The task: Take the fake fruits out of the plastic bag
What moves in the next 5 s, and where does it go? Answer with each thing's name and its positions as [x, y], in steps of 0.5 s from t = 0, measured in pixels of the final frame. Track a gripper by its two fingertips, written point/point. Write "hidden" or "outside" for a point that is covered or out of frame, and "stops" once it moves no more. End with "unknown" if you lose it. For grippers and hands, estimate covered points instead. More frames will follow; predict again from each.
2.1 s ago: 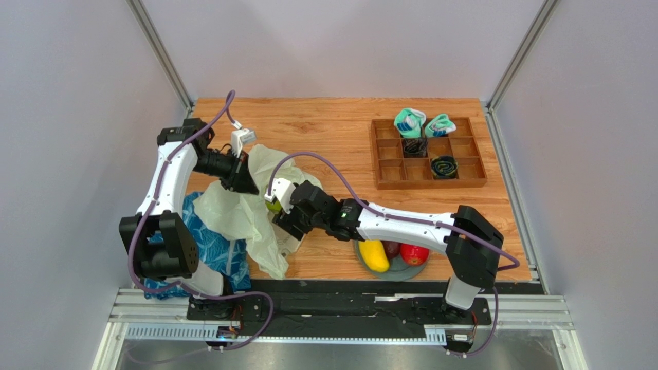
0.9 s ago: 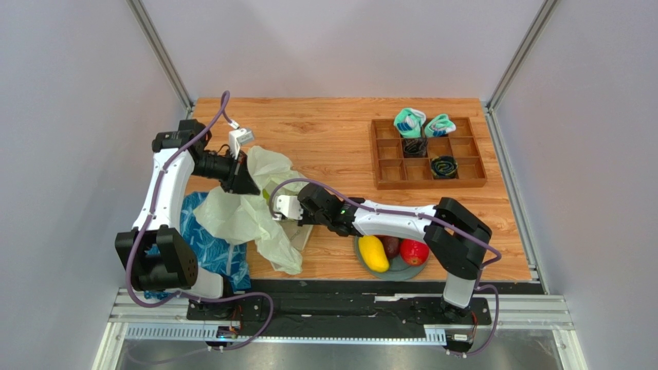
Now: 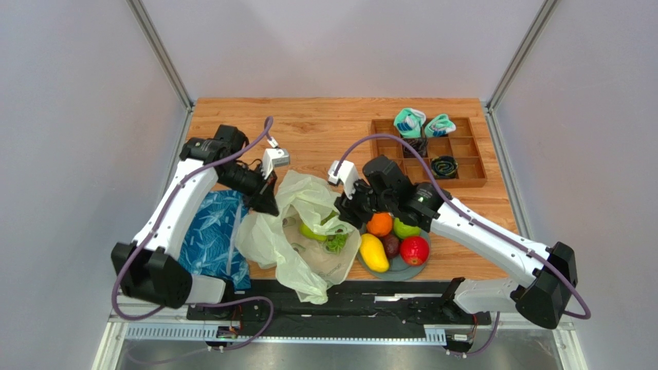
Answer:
green pear: [313, 229] [315, 230] [318, 232] hidden hidden [332, 201] [392, 224] [404, 233] [403, 235] hidden hidden
bunch of green grapes: [335, 239] [338, 236] [338, 237] [335, 231] hidden [341, 231] [339, 226] stops
robot's right gripper: [339, 219]/[345, 206] [303, 227]/[304, 218] [299, 231]/[306, 216] [298, 231]/[312, 206] [302, 236]/[311, 216] [326, 218]/[330, 193] [372, 233]/[380, 212] [385, 244]/[392, 223] [387, 267]/[386, 241] [401, 283]/[391, 259] [404, 287]/[390, 257]

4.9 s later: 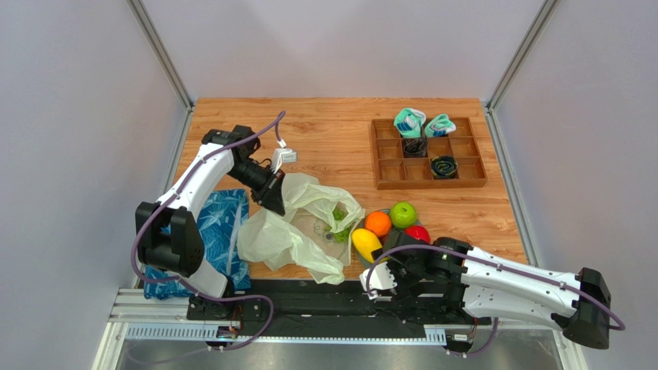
pale green plastic bag: [299, 227] [298, 226] [295, 227] [293, 227] [293, 227] [292, 226] [292, 224] [294, 223] [293, 223] [290, 214] [291, 209]
bunch of green grapes: [339, 226] [338, 225] hidden hidden hidden hidden hidden hidden hidden [356, 223] [384, 234]
robot's left gripper: [285, 214]/[285, 214] [285, 212]/[285, 212] [284, 212]/[284, 212] [284, 212]/[284, 212] [284, 212]/[284, 212] [284, 210]/[284, 210] [285, 206]/[285, 206] [286, 205]/[286, 205] [286, 207]/[286, 207] [280, 200]/[280, 200] [279, 196]/[279, 196]
robot's right gripper: [404, 287]/[390, 257] [386, 265]/[379, 227] [333, 242]/[332, 234] [324, 251]/[324, 241] [329, 243]/[334, 230] [330, 244]/[334, 231] [337, 255]/[339, 238] [334, 235]/[342, 216] [336, 226]/[338, 222] [363, 230]/[363, 226] [392, 236]/[392, 231]

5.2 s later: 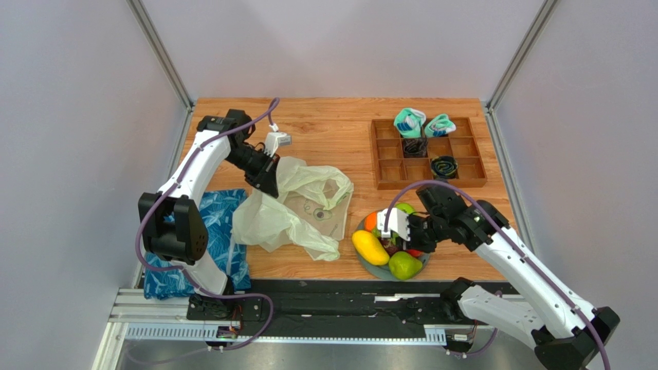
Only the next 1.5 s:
pale green plastic bag: [292, 208] [293, 206] [299, 195] [307, 182]
robot's left gripper: [279, 196]/[279, 196] [279, 197]/[279, 197] [278, 162]/[286, 169] [258, 144]/[277, 161]
robot's right gripper: [404, 247]/[404, 240] [407, 256]/[407, 226] [407, 172]/[437, 162] [434, 181]/[468, 184]

